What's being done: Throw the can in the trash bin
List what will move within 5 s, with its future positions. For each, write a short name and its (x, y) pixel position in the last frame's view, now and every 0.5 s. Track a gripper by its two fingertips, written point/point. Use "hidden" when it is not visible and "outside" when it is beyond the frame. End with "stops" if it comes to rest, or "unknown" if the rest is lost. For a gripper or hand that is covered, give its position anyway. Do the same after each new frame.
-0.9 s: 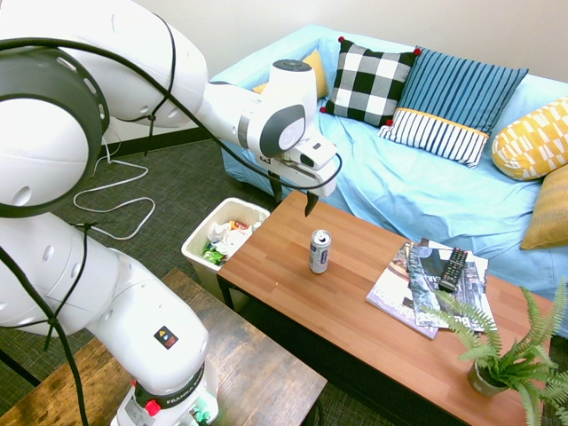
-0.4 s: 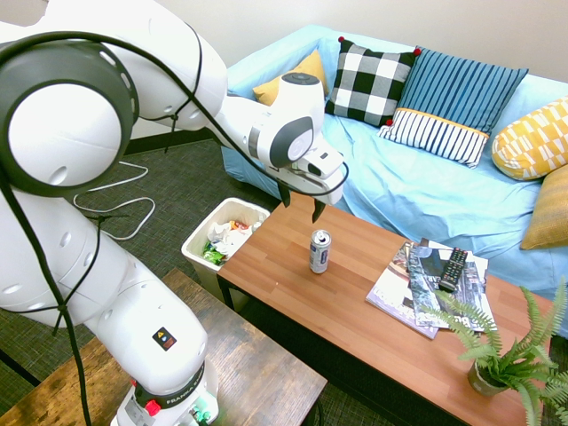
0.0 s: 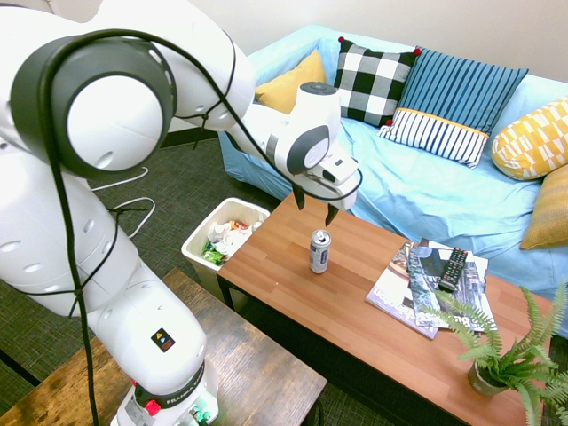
silver drink can: (319, 251) (319, 251) (319, 251) (319, 251) (319, 251) (319, 251) (319, 238) (302, 205) (269, 176) (246, 182) (226, 186)
gripper: (330, 224)/(307, 209) (336, 230)/(314, 215) (336, 238)/(314, 224) (330, 249)/(310, 235) (332, 257)/(312, 243) (330, 262)/(310, 247) (327, 256)/(313, 246) (306, 198)/(295, 194) (265, 169)/(255, 166) (236, 171)/(226, 170) (231, 190)/(222, 189)

